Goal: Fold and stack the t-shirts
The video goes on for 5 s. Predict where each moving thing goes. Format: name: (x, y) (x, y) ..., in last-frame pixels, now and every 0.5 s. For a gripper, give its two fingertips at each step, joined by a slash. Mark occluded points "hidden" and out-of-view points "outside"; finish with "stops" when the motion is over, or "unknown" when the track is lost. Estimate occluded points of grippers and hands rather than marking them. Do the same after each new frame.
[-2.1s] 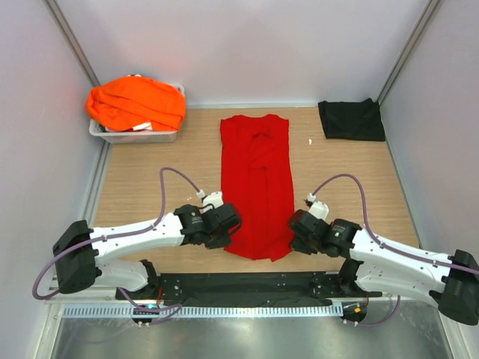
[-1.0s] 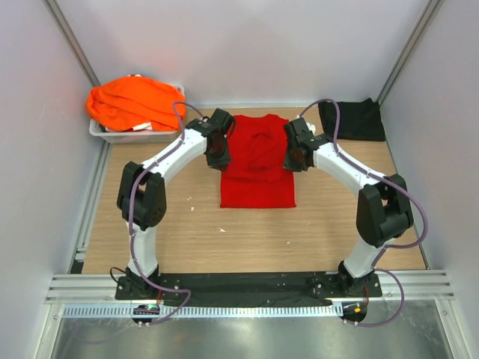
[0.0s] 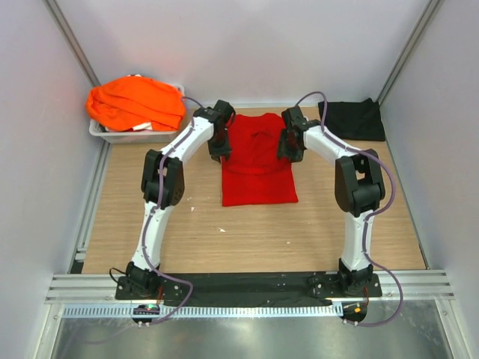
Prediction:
red t-shirt: (257, 161) (257, 161) (257, 161) (257, 161) (257, 161) (257, 161) (257, 161) (257, 161) (257, 161) (257, 162) (258, 174)
robot's left gripper: (222, 162)/(226, 162) (207, 160)/(217, 158) (219, 179)/(225, 179) (227, 164)/(233, 164) (210, 155)/(220, 153) (204, 195)/(217, 192) (212, 205)/(225, 201) (218, 208)/(227, 205) (221, 207)/(227, 205) (225, 206)/(225, 206) (224, 215)/(224, 215)
robot's right gripper: (280, 159)/(291, 161) (286, 152)/(299, 155) (284, 181)/(291, 182) (276, 160)/(283, 161) (281, 145)/(293, 147) (290, 192)/(300, 195) (290, 196)/(299, 199) (290, 199)/(297, 202) (290, 198)/(298, 202) (295, 202)/(295, 202) (298, 212)/(298, 212)

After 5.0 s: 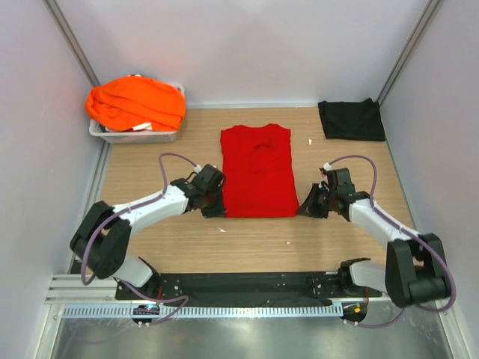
red t-shirt: (258, 173) (256, 190) (254, 182) (253, 175) (252, 171) stops
robot's left gripper: (224, 215)/(224, 215) (218, 231)/(218, 231) (217, 199)/(217, 199) (216, 171)/(216, 171) (206, 146)/(220, 141) (205, 149)/(220, 144) (204, 162)/(217, 158) (206, 161)/(217, 157) (206, 163)/(216, 159) (209, 162)/(213, 160) (213, 160)/(213, 160)
robot's right gripper: (298, 212)/(298, 212) (301, 223)/(301, 223) (302, 201)/(302, 201) (295, 167)/(295, 167) (277, 127)/(290, 134) (280, 143)/(293, 150) (275, 146)/(284, 151) (274, 146)/(283, 150) (274, 146)/(284, 149) (275, 150)/(278, 151) (276, 149)/(276, 149)

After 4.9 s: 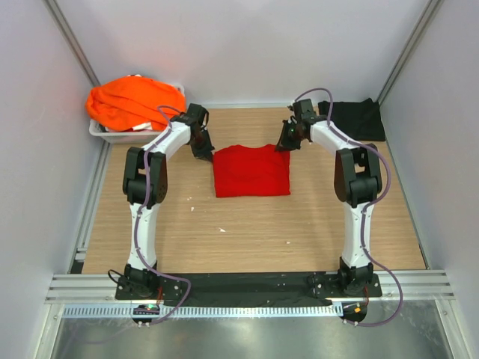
red t-shirt: (251, 171) (254, 170) (257, 171) (260, 172) (260, 172) (260, 172) (260, 168) (268, 169) (277, 171) (283, 172) (282, 170)
robot's left gripper: (213, 160)/(213, 160) (218, 153)/(218, 153) (225, 144)/(225, 144) (218, 150)/(227, 148) (224, 155)/(230, 153) (230, 153)/(230, 153) (238, 141)/(238, 141) (250, 135)/(252, 135) (241, 145)/(254, 142) (217, 139)/(232, 136) (180, 186)/(198, 184)
robot's right gripper: (276, 150)/(276, 150) (280, 143)/(280, 143) (285, 152)/(285, 152) (290, 151)/(290, 151) (289, 151)/(289, 151) (289, 151)/(289, 151) (293, 153)/(293, 153) (306, 162)/(306, 162) (316, 182)/(316, 182) (310, 171)/(328, 182) (309, 179)/(326, 192)

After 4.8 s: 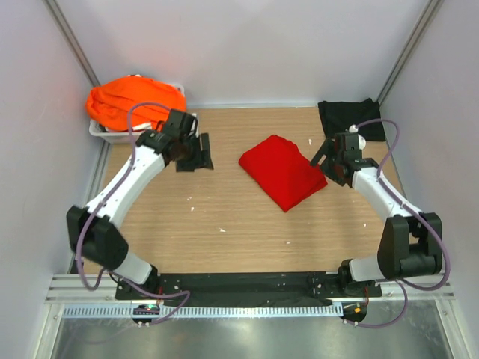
red t-shirt: (283, 172) (280, 168) (277, 164) (299, 144) (324, 120) (337, 112) (343, 107) (348, 102) (354, 103) (358, 117) (358, 117)
robot's left gripper: (196, 170)/(213, 167) (169, 194)/(187, 191) (160, 201)/(180, 199) stops
robot's right gripper: (312, 164)/(330, 177) (305, 181)/(321, 194) (310, 171)/(310, 171) (324, 119)/(324, 119) (340, 100)/(341, 100) (358, 92)/(359, 92) (361, 87)/(362, 87) (365, 78)/(365, 78) (379, 77)/(379, 77) (381, 94)/(404, 101) (380, 63)/(405, 77)

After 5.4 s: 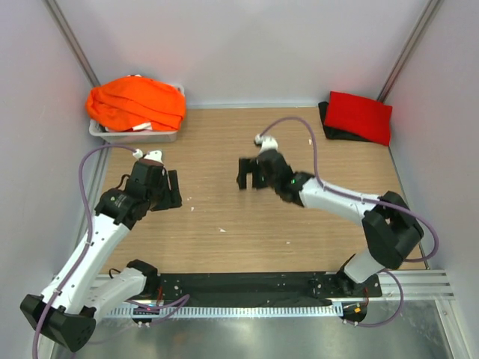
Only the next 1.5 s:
robot's left gripper: (161, 200)/(180, 198) (157, 199)/(177, 196) (154, 197)/(176, 194) (149, 196)/(172, 192)
robot's right gripper: (240, 177)/(263, 174) (238, 230)/(258, 224) (234, 227)/(255, 222) (237, 221)/(257, 217)

